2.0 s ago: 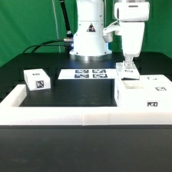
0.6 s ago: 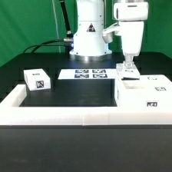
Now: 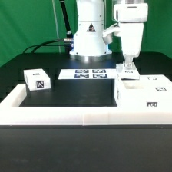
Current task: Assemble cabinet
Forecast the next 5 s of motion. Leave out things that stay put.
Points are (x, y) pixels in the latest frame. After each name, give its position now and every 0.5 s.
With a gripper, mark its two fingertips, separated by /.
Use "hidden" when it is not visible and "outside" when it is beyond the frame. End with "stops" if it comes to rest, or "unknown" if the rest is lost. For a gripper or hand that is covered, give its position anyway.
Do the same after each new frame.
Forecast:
white cabinet door: (128, 71) (127, 72) (127, 72) (127, 72) (127, 72) (127, 72) (127, 73) (128, 74) (131, 78) (132, 79) (132, 81)
gripper: (128, 67)/(128, 67) (128, 68)/(128, 67) (127, 69)/(127, 68) (127, 68)/(127, 67) (127, 68)/(127, 67) (128, 68)/(127, 68) (127, 69)/(127, 69) (129, 71)/(129, 70) (132, 75)/(131, 74) (132, 76)/(131, 75) (132, 78)/(132, 77)

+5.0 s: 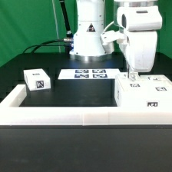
white cabinet door: (132, 81) (134, 84) stops
gripper: (132, 78)/(132, 77) (134, 81)/(133, 80) (135, 82)/(134, 81) (137, 83)/(132, 77) (123, 72)/(123, 62) (123, 68)/(130, 60) (122, 68)/(133, 61) (114, 69)/(137, 64) (115, 69)/(145, 64) (115, 75)/(146, 72) (125, 79)/(155, 77)

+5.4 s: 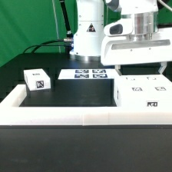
white cabinet door: (134, 84) (134, 84) (134, 84) (134, 84) (134, 84) (134, 84) (134, 83) (134, 82) (134, 77) (135, 74) (136, 74)
white cabinet body: (145, 91) (145, 91) (145, 91) (145, 91) (145, 91) (145, 91) (144, 90) (144, 88) (144, 83) (145, 78) (145, 76)
gripper: (125, 80)/(156, 78) (123, 90)/(154, 87) (123, 90)/(153, 87) (122, 91)/(153, 88) (117, 93)/(148, 90) (123, 93)/(144, 91) (135, 92)/(137, 92) (136, 92)/(136, 92) (136, 73)/(136, 73) (138, 57)/(138, 57) (140, 54)/(140, 54)

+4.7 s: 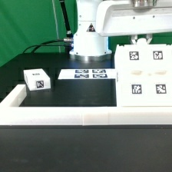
white cabinet door: (135, 73) (136, 74) (136, 75) (137, 79) (138, 85) stops
white cabinet body: (145, 77) (146, 76) (146, 76) (147, 78) (149, 81) stops
gripper: (140, 54)/(140, 54) (140, 50)/(140, 50) (138, 43)/(139, 43) (147, 41)/(147, 41) (149, 41)/(149, 41) (139, 42)/(158, 40) (92, 55)/(123, 52) (57, 59)/(88, 55) (46, 61)/(75, 57) (20, 69)/(48, 64) (18, 73)/(46, 68)

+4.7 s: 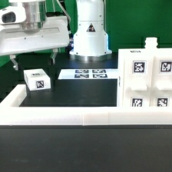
white cabinet top block: (37, 79) (37, 79) (37, 79) (38, 79) (45, 72) (60, 55) (82, 41) (94, 36) (105, 33) (120, 27) (137, 25)
gripper: (19, 69)/(48, 65) (20, 75)/(47, 71) (23, 80)/(49, 75) (27, 80)/(45, 77) (29, 74)/(48, 71) (48, 57)/(67, 54) (72, 37)/(93, 34) (79, 38)/(101, 36) (95, 27)/(118, 25) (110, 24)/(134, 21) (122, 23)/(146, 20)

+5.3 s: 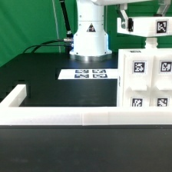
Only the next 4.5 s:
white cabinet top block: (147, 27) (149, 29) (153, 31) (157, 33) (155, 37) (153, 40) (153, 40) (153, 40) (152, 40) (150, 41)
gripper: (130, 27)/(155, 24) (132, 29)/(157, 26) (138, 33)/(163, 29) (141, 33)/(166, 29) (140, 38)/(165, 34) (138, 41)/(162, 37) (138, 41)/(162, 37) (138, 41)/(163, 37) (137, 41)/(166, 38) (140, 40)/(169, 39)

